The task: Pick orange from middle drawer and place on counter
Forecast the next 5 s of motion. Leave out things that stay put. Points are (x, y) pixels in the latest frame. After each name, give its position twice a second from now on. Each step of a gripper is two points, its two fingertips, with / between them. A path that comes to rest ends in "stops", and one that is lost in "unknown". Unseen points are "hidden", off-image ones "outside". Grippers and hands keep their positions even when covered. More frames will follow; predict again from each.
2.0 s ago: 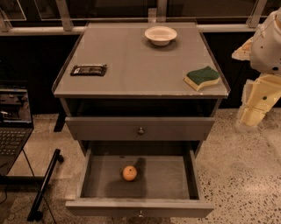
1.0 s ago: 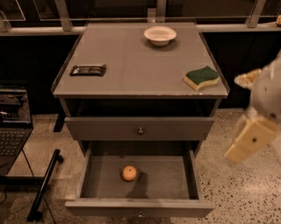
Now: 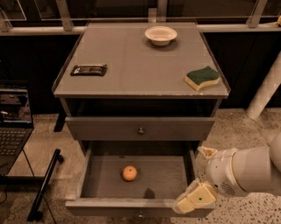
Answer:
robot gripper with yellow fingers: (174, 210)/(198, 149) (170, 214)/(195, 157) (162, 222)/(185, 181) (158, 222)/(183, 182) (154, 222)/(181, 183) (148, 220)/(176, 180) (137, 207)/(165, 169) (136, 206)/(162, 168) (135, 202)/(158, 166) (128, 196)/(151, 161) (123, 190)/(145, 156)

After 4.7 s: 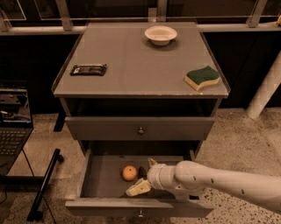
orange: (130, 173) (130, 173) (130, 173) (130, 173) (130, 173) (129, 173) (129, 173) (130, 172) (134, 168) (140, 163) (147, 162)
robot gripper with yellow fingers: (126, 193)/(149, 159) (122, 189)/(143, 155) (117, 188)/(138, 154) (117, 188)/(139, 157) (117, 189)/(140, 159) (118, 187)/(139, 161) (120, 182)/(135, 164) (123, 178)/(133, 164) (127, 174)/(136, 161) (133, 169)/(141, 155) (141, 170)/(147, 154)

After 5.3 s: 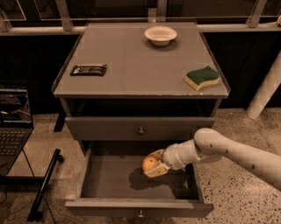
orange: (150, 164) (149, 168) (149, 169) (152, 168) (156, 162) (159, 152) (158, 137) (152, 100) (146, 78) (142, 68) (143, 67)
robot gripper with yellow fingers: (145, 174)/(149, 156) (145, 178)/(148, 159) (145, 179)/(148, 160) (147, 180)/(149, 157) (150, 175)/(152, 150) (152, 166)/(155, 139) (151, 151)/(153, 123) (145, 116)/(147, 87) (140, 94)/(141, 66) (137, 83)/(139, 57) (137, 80)/(140, 56)

